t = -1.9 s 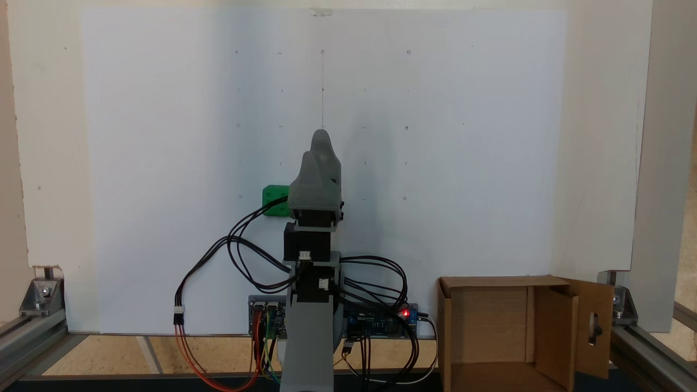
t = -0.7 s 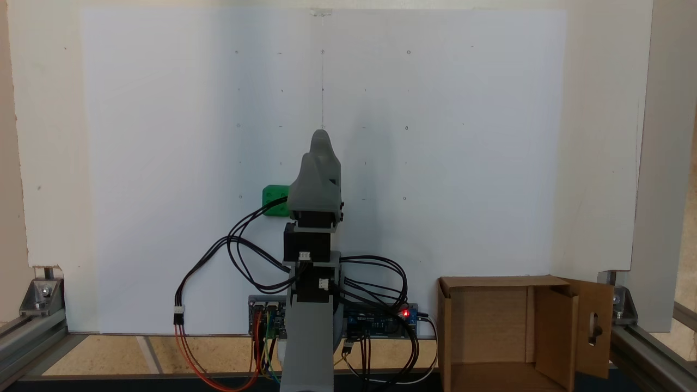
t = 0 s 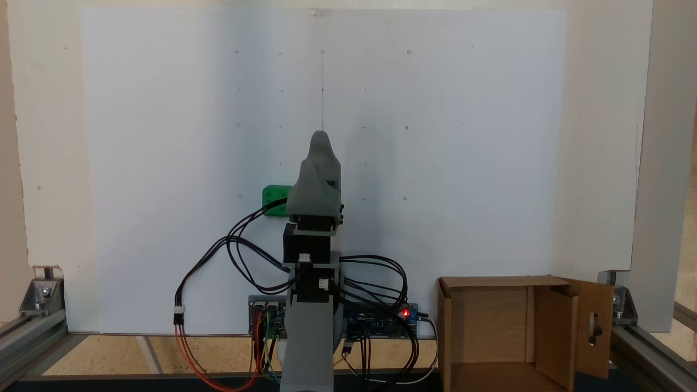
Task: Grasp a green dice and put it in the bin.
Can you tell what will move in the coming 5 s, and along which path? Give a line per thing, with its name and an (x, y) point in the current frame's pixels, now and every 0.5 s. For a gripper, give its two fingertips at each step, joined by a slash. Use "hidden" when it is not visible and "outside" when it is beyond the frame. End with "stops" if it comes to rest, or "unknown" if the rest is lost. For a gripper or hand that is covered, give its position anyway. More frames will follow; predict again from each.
gripper: (306, 176)/(314, 154) (307, 133)/(314, 124) (312, 89)/(306, 106) (272, 126)/(270, 169) (266, 166)/(264, 211) (276, 180)/(272, 223) (269, 176)/(266, 218) (269, 172)/(266, 213) (274, 174)/(271, 214) stops

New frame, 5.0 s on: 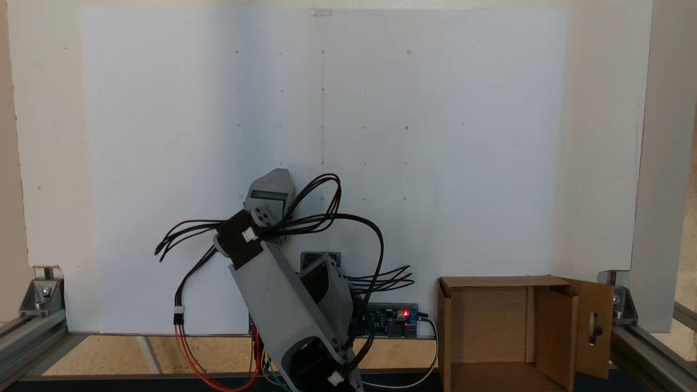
green dice: hidden hidden hidden hidden hidden (342, 183) (406, 240) (470, 297) (509, 331) stops
gripper: (277, 170)/(273, 210) (281, 172)/(277, 208) (280, 173)/(276, 206) (281, 184)/(278, 203) (273, 155)/(265, 176) (391, 169)/(370, 183) (524, 294)/(496, 294) (552, 360)/(513, 358) (662, 316)/(594, 307) (405, 112)/(383, 142) (305, 90)/(307, 112)

